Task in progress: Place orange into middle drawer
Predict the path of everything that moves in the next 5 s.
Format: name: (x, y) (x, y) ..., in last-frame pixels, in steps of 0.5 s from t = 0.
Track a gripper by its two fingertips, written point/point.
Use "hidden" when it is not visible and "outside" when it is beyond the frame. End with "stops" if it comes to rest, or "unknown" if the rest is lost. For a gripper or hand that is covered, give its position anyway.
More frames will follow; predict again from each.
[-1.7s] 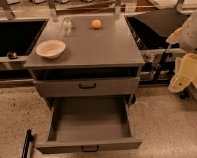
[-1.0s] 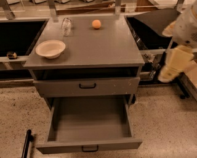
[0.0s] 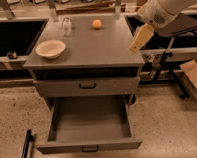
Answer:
robot gripper with yellow fingers: (130, 52)/(138, 13) (126, 45)/(139, 9) (119, 37)/(135, 7) (110, 27)/(128, 6) (106, 24)/(126, 6) (98, 23)/(120, 8) (94, 24)/(116, 11) (90, 26)/(113, 14) (87, 28)/(110, 16) (85, 29)/(108, 17) (84, 30)/(106, 18)

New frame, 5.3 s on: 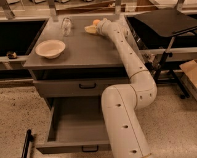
orange: (97, 24) (95, 24) (94, 24) (93, 23) (93, 23) (93, 24) (93, 25) (92, 26) (91, 26) (89, 26) (91, 30)
robot gripper with yellow fingers: (85, 29)/(104, 19) (88, 27)/(99, 20) (89, 26)/(97, 21) (88, 25)/(97, 20) (88, 24)/(96, 19) (88, 26)/(97, 21) (88, 27)/(97, 22) (88, 28)/(95, 21) (86, 29)/(94, 21) (85, 30)/(92, 21) (87, 35)/(93, 24)

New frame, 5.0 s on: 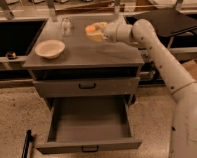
orange: (91, 30) (93, 44) (94, 55) (96, 65) (98, 77) (98, 88) (96, 112) (96, 122) (96, 124) stops
robot gripper with yellow fingers: (87, 35)/(93, 24) (89, 48)/(94, 38) (91, 60)/(95, 48) (93, 71)/(96, 58) (96, 83)/(98, 70) (95, 94)/(97, 82) (93, 118)/(94, 105) (95, 128)/(94, 115) (95, 129)/(95, 117) (96, 129)/(96, 118) (96, 128)/(97, 117)

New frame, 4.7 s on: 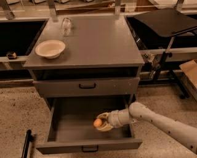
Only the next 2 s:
robot gripper with yellow fingers: (96, 128)/(97, 117) (96, 128)/(97, 117) (96, 129)/(97, 116) (96, 132)/(98, 114) (97, 135)/(98, 112)

